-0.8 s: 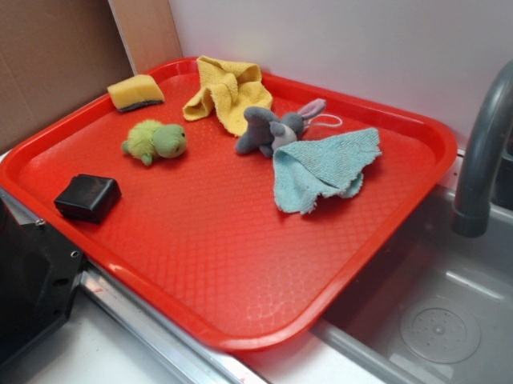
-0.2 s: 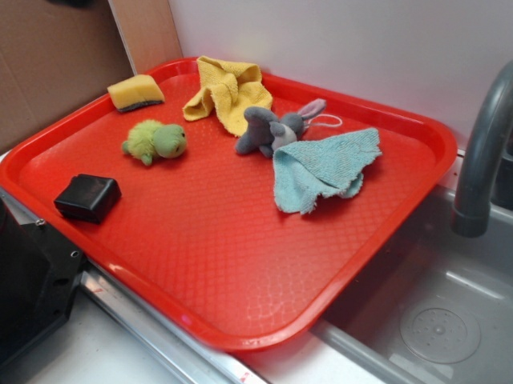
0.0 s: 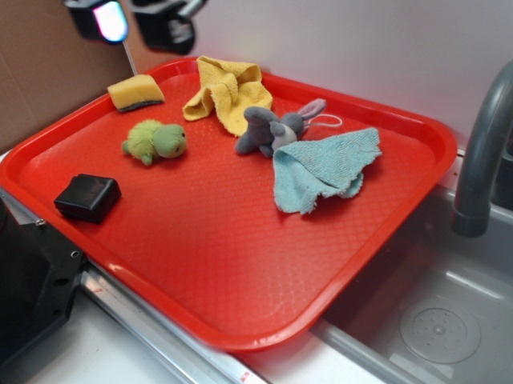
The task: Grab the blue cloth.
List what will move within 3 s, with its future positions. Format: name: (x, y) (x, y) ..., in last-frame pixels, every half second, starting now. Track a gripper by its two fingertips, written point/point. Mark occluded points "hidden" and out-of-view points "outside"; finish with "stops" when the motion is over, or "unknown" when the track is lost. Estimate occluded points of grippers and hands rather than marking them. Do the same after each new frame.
light blue cloth: (322, 168) (322, 168) (322, 168) (329, 171) (279, 133) (214, 85) (149, 37)
gray plush rabbit: (276, 130) (276, 130) (281, 122) hidden hidden hidden (301, 107)
robot's right gripper: (120, 24)/(173, 27) (236, 71)/(292, 71) (277, 131)/(328, 149) (305, 158)/(348, 182) (331, 157)/(361, 174) (305, 151)/(317, 158) (193, 38)/(201, 43)

